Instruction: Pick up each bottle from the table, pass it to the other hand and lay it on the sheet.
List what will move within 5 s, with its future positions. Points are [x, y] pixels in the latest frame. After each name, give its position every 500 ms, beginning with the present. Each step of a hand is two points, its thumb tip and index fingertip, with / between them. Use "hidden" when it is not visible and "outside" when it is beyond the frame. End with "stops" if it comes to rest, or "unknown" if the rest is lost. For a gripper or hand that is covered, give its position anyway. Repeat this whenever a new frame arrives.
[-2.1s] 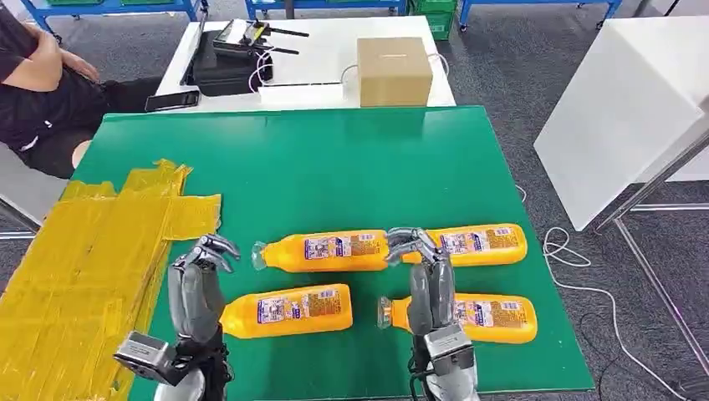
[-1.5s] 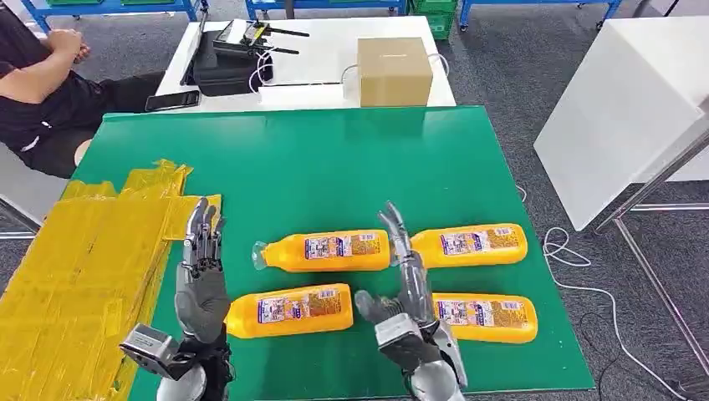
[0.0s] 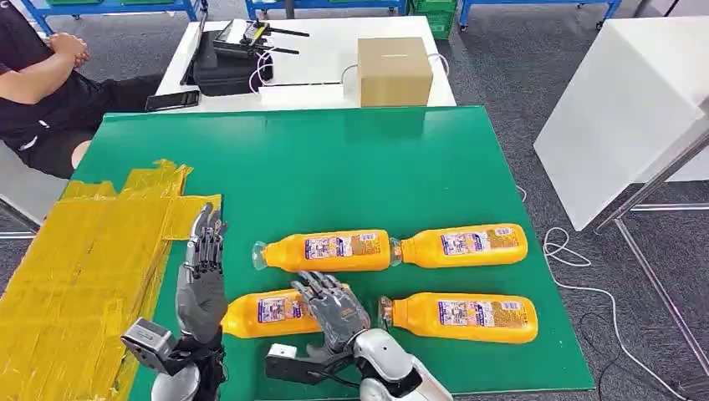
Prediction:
orange detergent bottle: [281, 311] [278, 305] [278, 305] [255, 304] [250, 307] [263, 267] [277, 264] [282, 262] [258, 274] [231, 287] [222, 291]
left robot hand: [213, 275]/[223, 225] [211, 269]/[218, 219] [211, 264]/[219, 214] [22, 305]/[27, 257] [50, 290]/[82, 248] [173, 269]/[189, 258] [227, 271]/[227, 241] [234, 276]/[234, 245] [235, 281]/[235, 241] [229, 287]/[232, 247] [225, 289]/[227, 257]
right robot hand: [309, 348]/[294, 284] [301, 328]/[290, 281] [299, 326]/[286, 280] [292, 327]/[279, 282] [290, 336]/[281, 288] [297, 315]/[306, 254] [307, 310]/[317, 253] [309, 307]/[319, 253] [291, 318]/[295, 263] [271, 327]/[269, 271] [263, 330]/[257, 273]
human hand on the left: [76, 38]/[87, 49] [75, 45]/[86, 55] [74, 47]/[85, 57] [78, 45]/[90, 58] [78, 27]/[100, 40] [75, 45]/[93, 59] [74, 41]/[91, 51] [71, 36]/[89, 44] [64, 31]/[82, 33] [59, 26]/[76, 27] [56, 24]/[73, 25]
human hand on the right: [78, 50]/[87, 57] [76, 57]/[85, 65] [76, 58]/[85, 66] [80, 58]/[90, 64] [84, 48]/[102, 55] [81, 62]/[94, 72] [81, 58]/[94, 65] [69, 36]/[89, 59] [53, 28]/[80, 52] [43, 23]/[74, 46] [39, 20]/[72, 44]

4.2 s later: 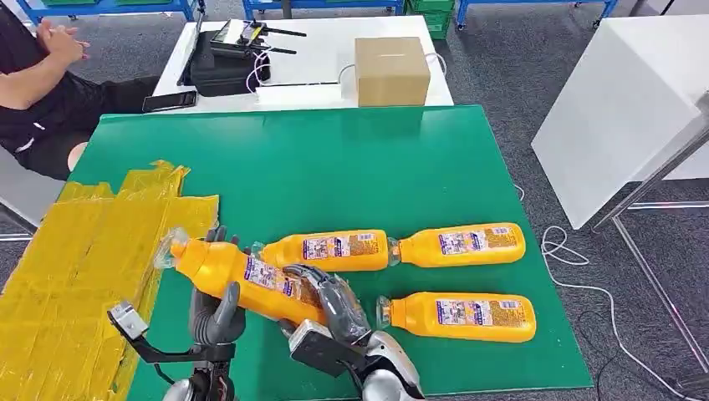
orange detergent bottle: [246, 281] [222, 290] [222, 291] [158, 283] [122, 304] [128, 317] [142, 294] [148, 279] [150, 279] [143, 234] [136, 178]
left robot hand: [235, 285]/[235, 238] [225, 288]/[229, 253] [225, 289]/[225, 259] [181, 292]/[149, 249] [157, 315]/[140, 263] [161, 323]/[167, 273] [179, 319]/[169, 268] [172, 319]/[135, 270] [113, 313]/[105, 263] [105, 309]/[107, 257] [112, 305]/[115, 253]
right robot hand: [282, 323]/[285, 269] [264, 330]/[258, 271] [263, 330]/[257, 274] [277, 332]/[288, 255] [316, 320]/[322, 243] [343, 312]/[337, 240] [368, 328]/[372, 264] [412, 352]/[431, 287] [432, 366]/[452, 296] [444, 359]/[464, 293] [456, 347]/[476, 286]
human hand on the left: [62, 29]/[80, 30] [58, 24]/[74, 24] [55, 23]/[72, 25] [71, 33]/[85, 38] [80, 49]/[90, 53] [84, 57]/[92, 57] [88, 59]/[97, 57] [87, 58]/[96, 55] [85, 69]/[91, 73] [93, 89]/[107, 104] [103, 111]/[128, 137]
human hand on the right: [45, 25]/[75, 48] [41, 21]/[73, 44] [38, 19]/[71, 43] [60, 28]/[84, 50] [71, 41]/[89, 60] [74, 48]/[91, 64] [77, 50]/[93, 66] [77, 48]/[93, 64] [102, 80]/[124, 75] [111, 87]/[135, 78] [115, 87]/[139, 79]

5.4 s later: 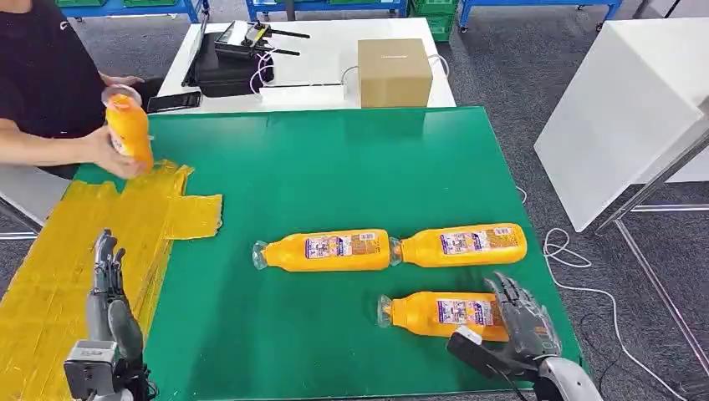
orange detergent bottle: [130, 133] [177, 93] [174, 91] stops
orange detergent bottle: [462, 317] [454, 308] [414, 316] [345, 292] [294, 252] [247, 263] [206, 304] [202, 312] [198, 303] [174, 287] [152, 297]
left robot hand: [117, 302]/[122, 250] [126, 289]/[135, 241] [175, 297]/[181, 254] [204, 304]/[211, 258] [247, 289]/[241, 249] [249, 289]/[242, 251] [225, 302]/[223, 263] [220, 310]/[222, 280] [223, 294]/[206, 272] [202, 297]/[173, 253] [185, 309]/[179, 260]
right robot hand: [465, 338]/[486, 280] [476, 335]/[476, 285] [445, 342]/[441, 295] [382, 323]/[378, 270] [328, 289]/[332, 239] [285, 300]/[287, 247] [255, 338]/[249, 280] [253, 346]/[247, 288] [261, 351]/[264, 275] [283, 332]/[291, 263] [292, 323]/[296, 261]
human hand on the left: [112, 128]/[144, 164] [172, 104]/[191, 125] [119, 66]/[135, 83] [110, 117]/[122, 122] [115, 110]/[127, 116] [122, 105]/[133, 112] [125, 92]/[136, 97] [107, 84]/[119, 89] [116, 79]/[127, 84] [102, 96]/[114, 102] [118, 100]/[129, 102]
human hand on the right: [117, 87]/[142, 80] [125, 100]/[142, 86] [119, 91]/[132, 97] [117, 94]/[136, 84] [115, 83]/[133, 96] [95, 56]/[113, 76] [66, 27]/[86, 43] [78, 73]/[101, 88] [68, 44]/[89, 58] [80, 88]/[97, 103] [72, 67]/[88, 78]

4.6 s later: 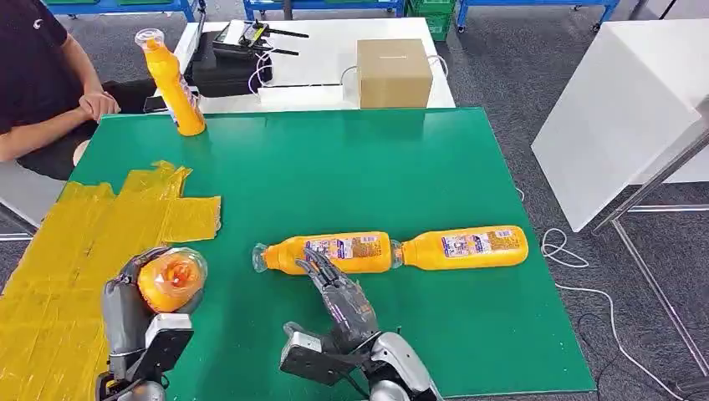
orange detergent bottle: [168, 284] [148, 300] [145, 279] [147, 269] [165, 279] [148, 255] [129, 171] [119, 96] [127, 94] [135, 92] [135, 92]
orange detergent bottle: [326, 253] [326, 253] [326, 253] [326, 253] [326, 253] [326, 253] [327, 258] [326, 264] [320, 264] [314, 264] [294, 260]
left robot hand: [197, 299]/[166, 249] [182, 311]/[182, 263] [191, 295]/[167, 240] [199, 292]/[174, 243] [209, 271]/[192, 222] [173, 252]/[181, 203] [157, 239]/[178, 192] [158, 240]/[180, 192] [166, 252]/[183, 204] [174, 264]/[185, 216] [189, 279]/[201, 236]
right robot hand: [288, 327]/[297, 261] [294, 322]/[296, 261] [298, 320]/[302, 260] [300, 317]/[305, 258] [314, 286]/[327, 236] [307, 266]/[322, 214] [320, 270]/[328, 223] [333, 282]/[333, 241] [327, 283]/[327, 242] [321, 284]/[321, 243] [309, 284]/[308, 239]
human hand on the left: [97, 101]/[110, 107] [123, 100]/[134, 101] [96, 105]/[106, 114] [81, 141]/[94, 152] [107, 236]/[93, 250] [113, 216]/[98, 255] [114, 162]/[115, 194] [112, 117]/[130, 131] [111, 122]/[128, 132] stops
human hand on the right: [84, 102]/[100, 117] [69, 59]/[85, 69] [87, 95]/[97, 113] [125, 97]/[143, 111] [125, 94]/[144, 107] [125, 94]/[144, 107] [127, 94]/[145, 107] [122, 90]/[138, 102] [104, 81]/[120, 91] [86, 72]/[102, 80] [83, 71]/[97, 79]

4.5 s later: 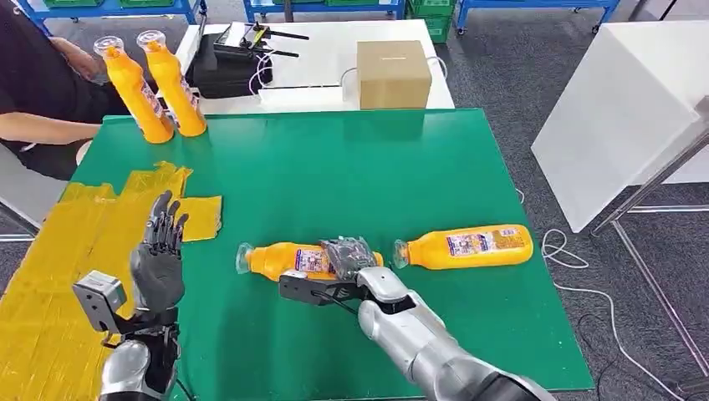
orange detergent bottle: [314, 264] [294, 260] [274, 257] [254, 254] [195, 299] [174, 326] [174, 326] [174, 325] [159, 315] [136, 295] [140, 285]
left robot hand: [174, 264]/[185, 216] [189, 279]/[201, 236] [204, 294]/[217, 255] [219, 309]/[234, 275] [218, 312]/[227, 259] [214, 333]/[219, 273] [213, 333]/[223, 279] [213, 333]/[225, 282] [199, 320]/[197, 274] [172, 306]/[145, 259] [165, 311]/[135, 256]
right robot hand: [321, 284]/[321, 243] [309, 284]/[308, 239] [296, 285]/[294, 234] [284, 286]/[280, 230] [235, 327]/[225, 266] [219, 350]/[202, 288] [219, 351]/[198, 290] [220, 351]/[196, 291] [229, 346]/[218, 276] [249, 332]/[256, 250] [263, 319]/[266, 244]
human hand on the right: [86, 72]/[102, 80] [83, 71]/[97, 79] [80, 69]/[93, 78] [76, 68]/[89, 76] stops

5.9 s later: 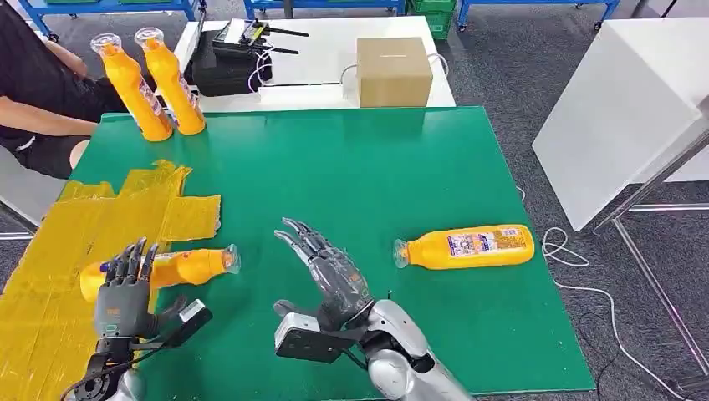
orange detergent bottle: [156, 274] [159, 250] [161, 240] [117, 229] [100, 163] [95, 99] stops
orange detergent bottle: [469, 248] [469, 248] [469, 248] [469, 248] [469, 248] [468, 247] [465, 241] [462, 242] [456, 246] [440, 242] [363, 223]
left robot hand: [182, 299]/[155, 245] [163, 285]/[126, 241] [123, 274]/[81, 239] [119, 296]/[119, 252] [130, 289]/[130, 241] [137, 280]/[136, 231] [144, 275]/[142, 226] [146, 271]/[145, 224] [153, 262]/[150, 217] [167, 269]/[168, 225] [209, 299]/[220, 255]
right robot hand: [278, 306]/[276, 233] [284, 308]/[286, 234] [292, 312]/[301, 236] [455, 296]/[487, 236] [494, 275]/[529, 222] [498, 257]/[529, 208] [486, 256]/[501, 207] [481, 257]/[490, 214] [480, 264]/[483, 226] [469, 267]/[472, 225] [393, 266]/[395, 213]
human hand on the left: [103, 125]/[117, 132] [106, 146]/[120, 154] [106, 182]/[121, 194] [90, 190]/[84, 224] [96, 159]/[101, 184] [106, 128]/[124, 140] [89, 116]/[99, 129] [105, 125]/[116, 133] stops
human hand on the right: [74, 68]/[86, 76] [82, 71]/[95, 80] [92, 78]/[107, 86] [98, 81]/[115, 93] [101, 83]/[117, 96] [104, 84]/[119, 97] [105, 83]/[119, 95] [104, 81]/[119, 94] outside outside outside

